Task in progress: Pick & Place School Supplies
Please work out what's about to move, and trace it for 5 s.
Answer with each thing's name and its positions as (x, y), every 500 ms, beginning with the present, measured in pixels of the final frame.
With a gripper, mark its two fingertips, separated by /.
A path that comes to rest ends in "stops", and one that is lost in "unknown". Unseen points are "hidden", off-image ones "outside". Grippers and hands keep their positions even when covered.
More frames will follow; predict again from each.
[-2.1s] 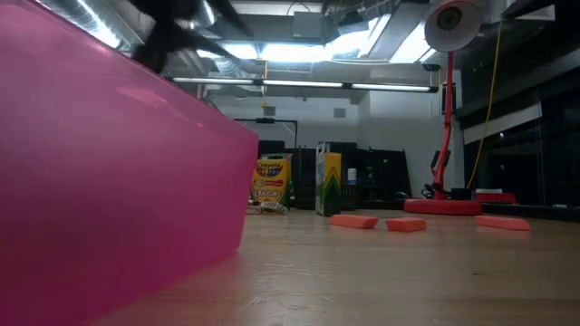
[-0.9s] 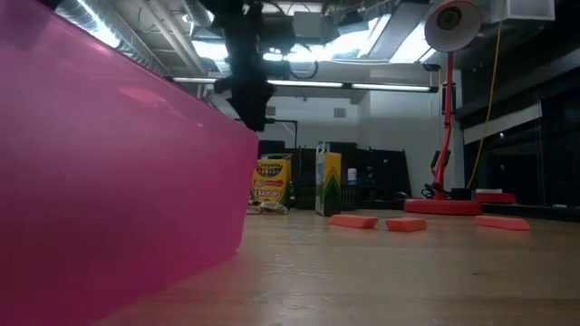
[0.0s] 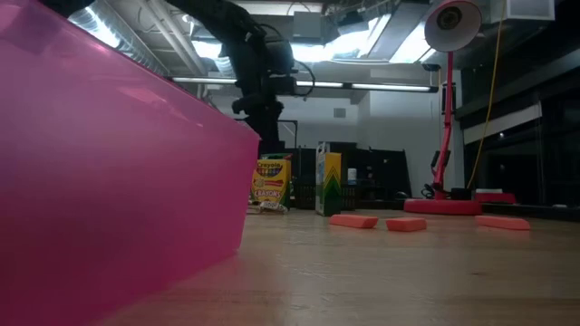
yellow Crayola crayon box: (270, 182) (270, 182) (272, 175) (277, 128) (243, 54) (169, 79) (95, 104) hidden (77, 140) stops
left gripper: (269, 158)/(277, 154) (267, 163)/(275, 159) (271, 156)/(276, 154) (273, 101)/(277, 98) (236, 13)/(242, 9) (161, 9)/(170, 5) (86, 5)/(98, 0) (201, 36)/(219, 15) (290, 91)/(304, 73) (299, 113)/(310, 101) (308, 135)/(316, 130)

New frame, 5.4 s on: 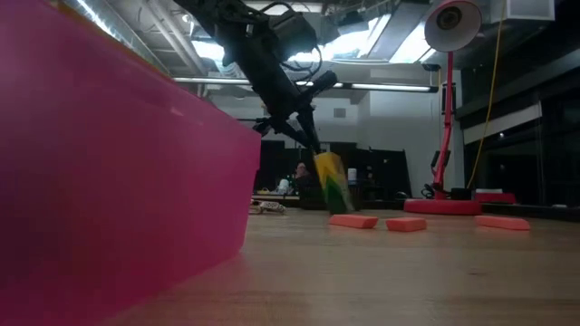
yellow Crayola crayon box: (333, 182) hidden hidden (134, 73) (159, 113) (158, 114) (157, 117) stops
left gripper: (315, 152)/(320, 152) outside outside outside outside outside outside (217, 49)/(238, 24) (211, 54)/(228, 32) (170, 63)/(186, 48) (131, 71)/(149, 57)

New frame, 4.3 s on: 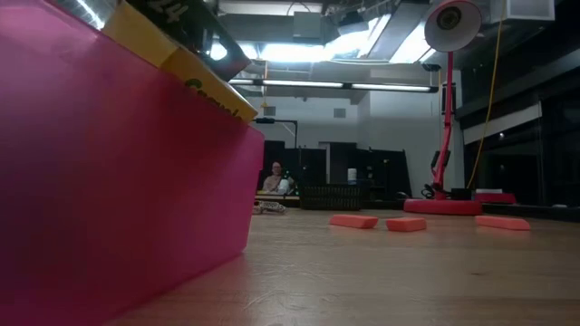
left gripper: (204, 59)/(217, 41) (134, 69)/(152, 55) (127, 72)/(145, 59) (128, 72)/(146, 59) (138, 73)/(156, 60) (172, 77)/(190, 63) (161, 77)/(179, 63) (168, 80)/(186, 66) (212, 98)/(229, 86) (255, 135)/(266, 130) (300, 168)/(312, 161)

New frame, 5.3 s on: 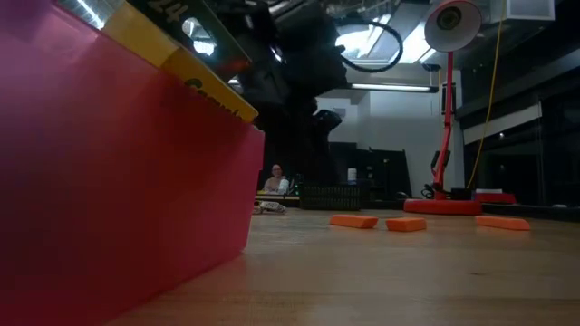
left gripper: (326, 187)/(339, 179) (339, 185)/(351, 177) (338, 208)/(349, 201) (339, 211)/(348, 204) (339, 215)/(346, 207) (324, 193)/(330, 187) (304, 165)/(314, 161) (325, 192)/(335, 188) (343, 212)/(349, 208) (348, 214)/(351, 210) (347, 215)/(350, 211)

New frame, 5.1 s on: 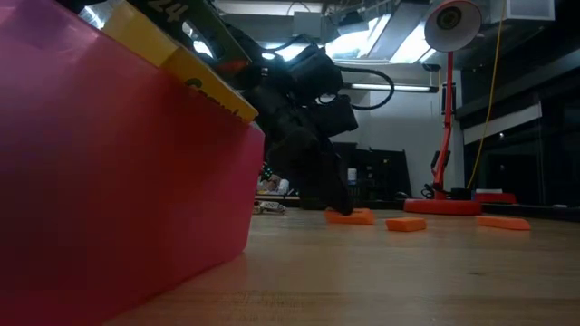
pink eraser: (349, 216) (343, 220) (341, 220) (331, 218) hidden hidden hidden hidden hidden hidden hidden
left gripper: (346, 216)/(350, 211) (340, 225)/(345, 218) (343, 225)/(346, 219) (320, 214)/(323, 208) (263, 168)/(268, 163) (215, 130)/(222, 126) (207, 125)/(220, 120) (214, 114)/(230, 106) (195, 91)/(213, 81) outside outside
right gripper: outside outside outside outside outside outside outside outside outside (386, 143)/(406, 150) (377, 166)/(400, 172)

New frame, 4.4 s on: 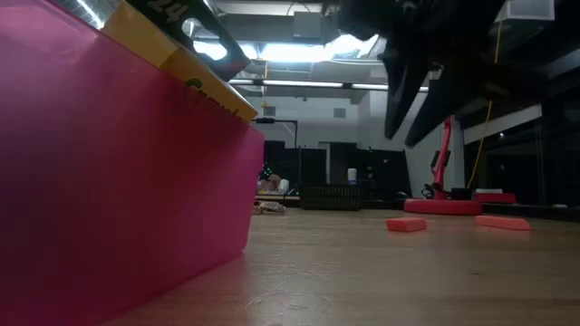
pink eraser: (406, 224) (406, 224) (406, 224) (406, 224) (406, 224) (406, 224) (406, 224) (413, 223) (421, 221) (348, 162) hidden
right gripper: (388, 139)/(408, 146) (379, 162)/(401, 168) (370, 185)/(395, 190) (371, 201)/(400, 207) (391, 210)/(429, 216) (387, 212)/(422, 218) (382, 214)/(415, 220) (393, 219)/(423, 225) (408, 227)/(434, 231) (342, 160)/(359, 166) outside

